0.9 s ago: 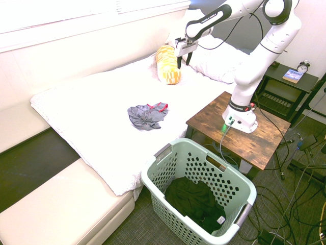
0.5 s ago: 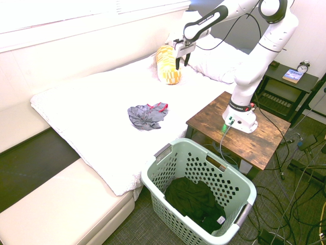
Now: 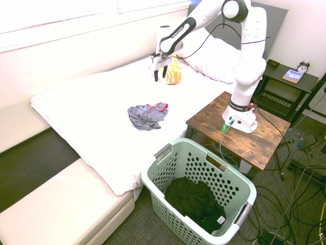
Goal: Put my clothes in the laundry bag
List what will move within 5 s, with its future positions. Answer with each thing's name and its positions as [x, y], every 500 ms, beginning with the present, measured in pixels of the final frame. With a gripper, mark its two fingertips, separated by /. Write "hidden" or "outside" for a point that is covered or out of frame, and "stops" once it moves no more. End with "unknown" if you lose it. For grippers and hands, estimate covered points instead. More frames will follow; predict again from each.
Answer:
gray garment with red trim: [147, 116] [147, 116] [147, 117] [146, 117] [146, 117] [144, 117] [137, 112] [139, 113] [174, 134] [199, 151] [203, 169]
robot gripper with black fingers: [156, 82]/[164, 78] [146, 103]/[153, 99] [143, 117]/[150, 113] [142, 117]/[149, 113] [143, 117]/[148, 113] [140, 115]/[142, 113] [132, 102]/[134, 101] [139, 104]/[140, 103] [182, 128]/[182, 126] [209, 141]/[209, 138] [205, 135]/[206, 130]

